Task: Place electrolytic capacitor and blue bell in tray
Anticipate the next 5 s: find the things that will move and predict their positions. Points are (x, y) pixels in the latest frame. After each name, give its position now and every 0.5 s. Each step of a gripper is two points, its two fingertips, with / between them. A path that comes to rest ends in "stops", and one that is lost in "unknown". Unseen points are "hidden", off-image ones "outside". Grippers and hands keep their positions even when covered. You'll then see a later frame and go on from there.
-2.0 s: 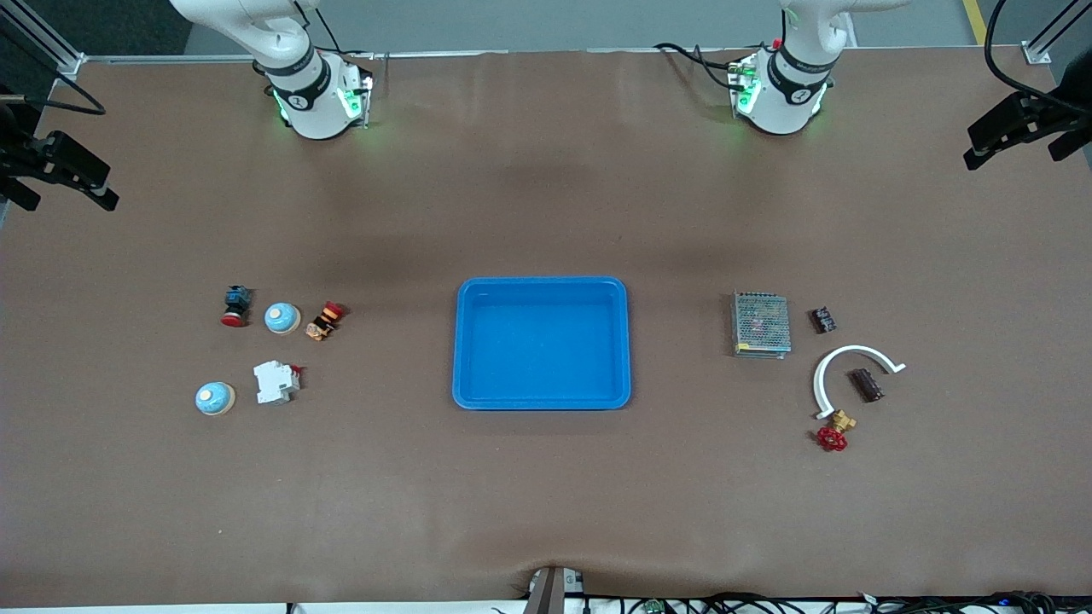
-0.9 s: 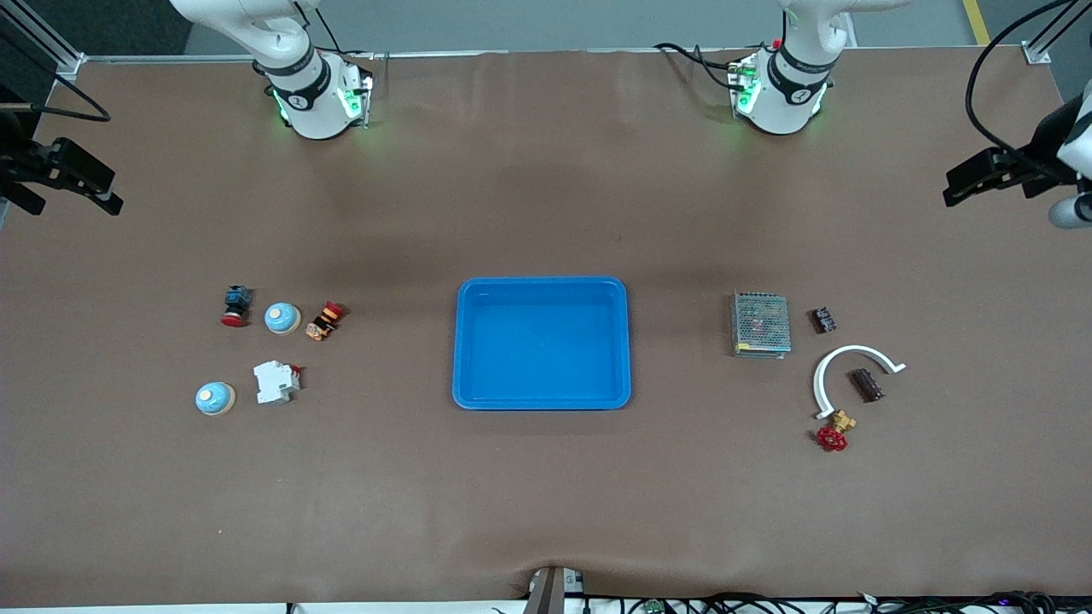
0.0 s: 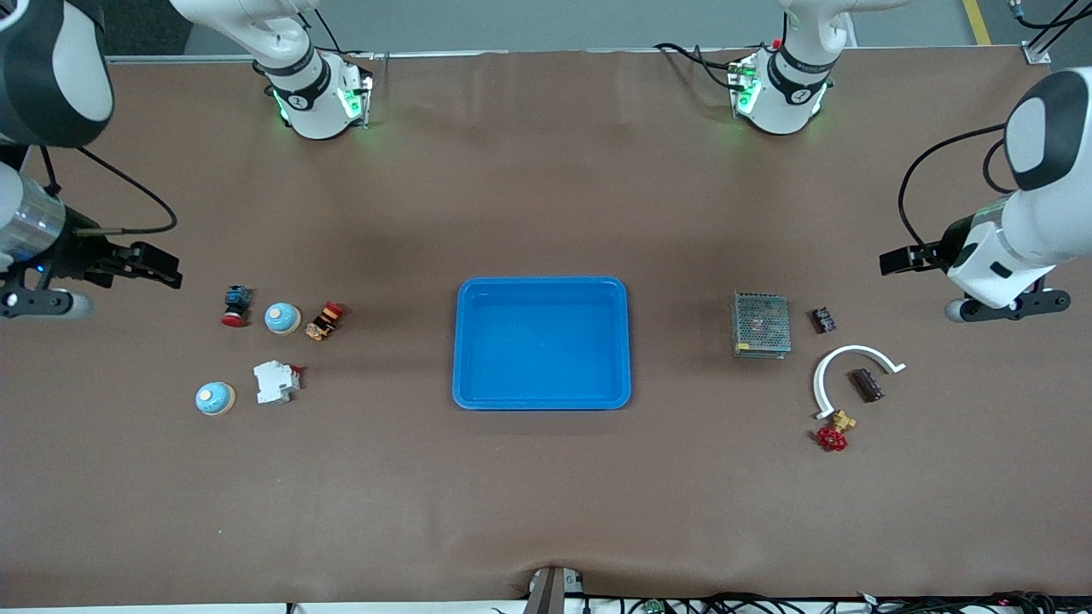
short black electrolytic capacitor: (824, 319) (824, 319) (824, 319) (824, 319) (824, 319) (825, 326) (796, 330) (744, 329) (652, 326) (588, 328) (575, 329)
robot's left gripper: (884, 269)/(942, 262) (869, 292)/(917, 282) (844, 308)/(882, 295) (821, 324)/(853, 311) (817, 325)/(837, 316) (817, 330)/(830, 325) (807, 345)/(822, 341) (751, 344)/(766, 338) (647, 331)/(661, 324) (584, 331)/(597, 322) (579, 330)/(592, 320)
robot's right gripper: (115, 282)/(178, 283) (164, 338)/(223, 325) (167, 391)/(216, 354) (164, 414)/(199, 370) (182, 421)/(210, 377) (187, 421)/(214, 378) (189, 418)/(214, 376) (198, 419)/(222, 377) (207, 417)/(230, 376) (211, 415)/(231, 379) (213, 414)/(230, 385)

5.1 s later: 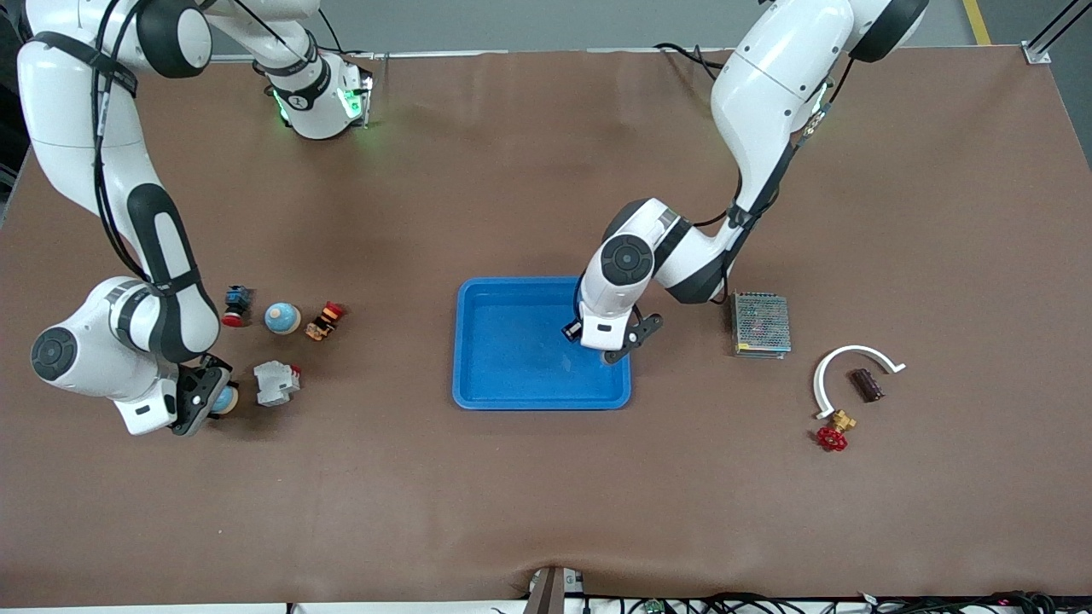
blue bell: (222, 399) (215, 409) (268, 411) hidden hidden hidden hidden hidden hidden hidden hidden
robot's left gripper: (577, 333)/(596, 318) (599, 365)/(634, 336) (669, 392)/(708, 362) (742, 407)/(784, 378) (823, 414)/(869, 390) (861, 411)/(906, 389) (860, 399)/(901, 378) (862, 386)/(895, 367) (856, 387)/(884, 371) (856, 386)/(880, 373) (858, 389)/(870, 383)
robot's right gripper: (215, 414)/(232, 386) (210, 424)/(229, 395) (258, 425)/(284, 398) (366, 392)/(397, 374) (428, 363)/(461, 351) (466, 345)/(500, 336) (478, 343)/(510, 335) (491, 336)/(521, 328) (495, 334)/(524, 326) (490, 334)/(531, 323) (453, 305)/(503, 292)

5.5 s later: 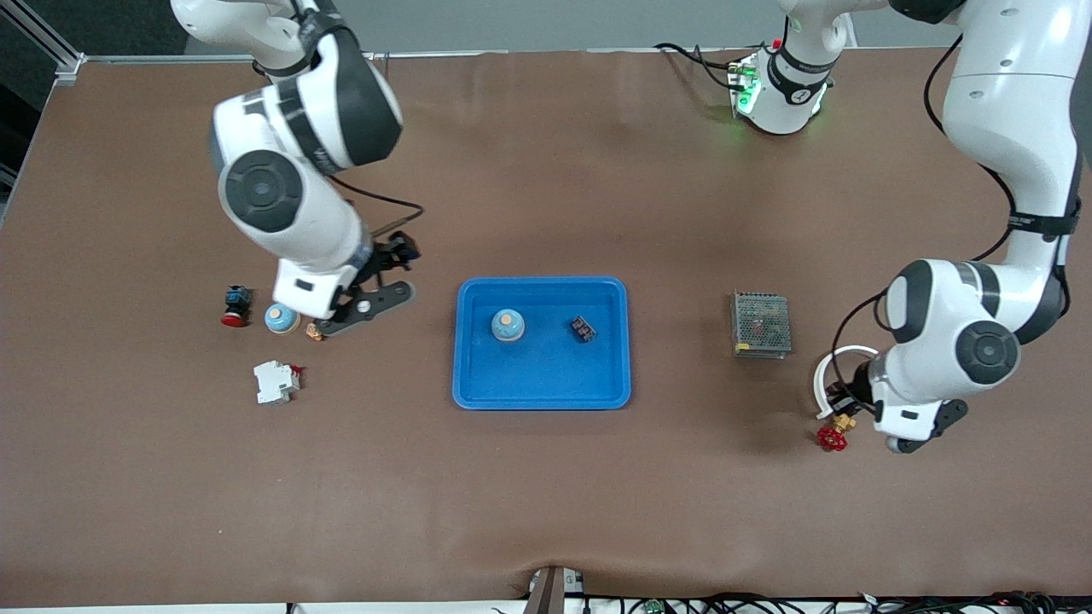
dark brown electrolytic capacitor: (843, 396) (758, 395) (679, 393) (630, 385) (589, 379) stops
robot's left gripper: (835, 399)/(847, 391) (752, 400)/(762, 388) (670, 393)/(676, 379) (611, 392)/(615, 379) (582, 381)/(585, 368) (581, 387)/(587, 361) (609, 408)/(625, 364) (682, 406)/(716, 367) (790, 382)/(836, 347) (866, 327)/(926, 301) (902, 272)/(968, 254)
robot's right gripper: (352, 288)/(405, 265) (259, 297)/(308, 264) (207, 324)/(245, 283) (224, 333)/(256, 295) (238, 332)/(269, 296) (253, 331)/(284, 296) (256, 333)/(286, 298) (266, 334)/(295, 301) (271, 335)/(299, 302) (271, 334)/(292, 310) (273, 332)/(292, 308)

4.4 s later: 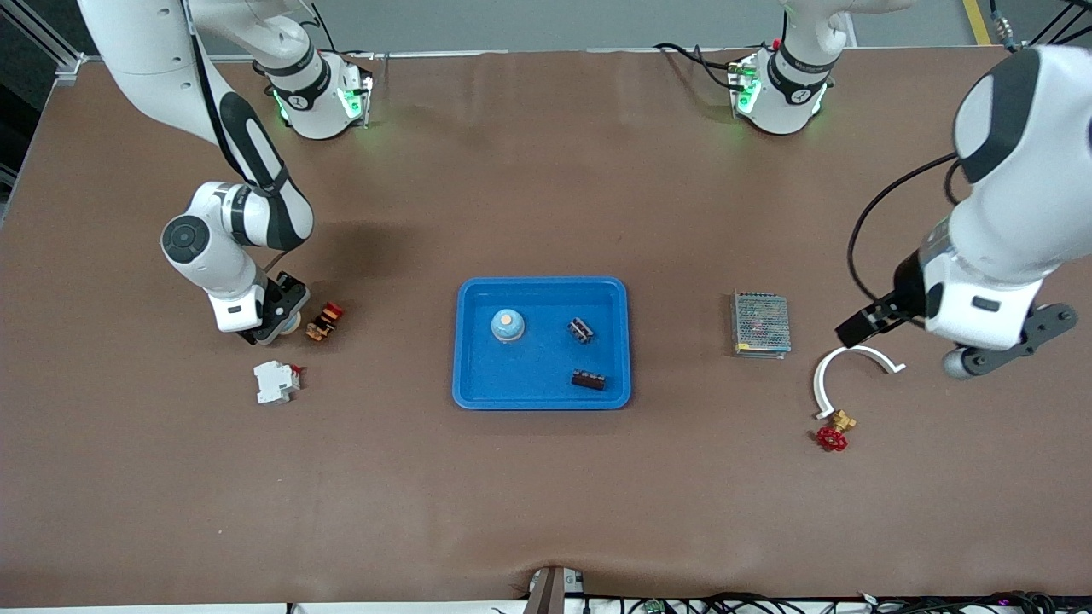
blue bell: (283, 319) (281, 320) (283, 329) (288, 338) hidden hidden hidden hidden hidden (507, 365) (507, 365)
robot's left gripper: (848, 340)/(904, 310) (891, 290)/(956, 270) (929, 233)/(997, 220) (927, 215)/(996, 203) (914, 211)/(983, 200) stops
robot's right gripper: (270, 335)/(295, 306) (273, 331)/(293, 308) (258, 341)/(280, 315) (331, 339)/(363, 318) (445, 334)/(478, 322) (479, 361)/(511, 352) (492, 364)/(522, 356) (493, 369)/(523, 360) (491, 372)/(534, 359) (482, 337)/(531, 322) (417, 239)/(477, 219)

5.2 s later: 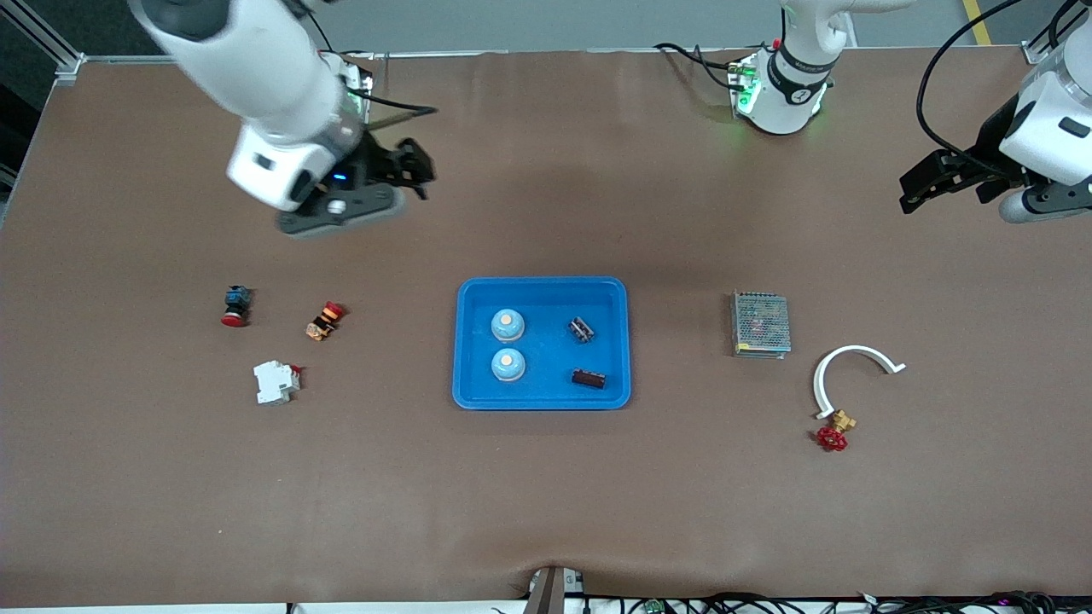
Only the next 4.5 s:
robot's right gripper: (357, 211)/(421, 193) (205, 193)/(273, 185) (97, 226)/(165, 223) (37, 278)/(106, 268) (46, 281)/(116, 275) (45, 281)/(114, 276) (47, 283)/(114, 277) (54, 287)/(122, 280) (53, 288)/(121, 281) (71, 287)/(138, 285)

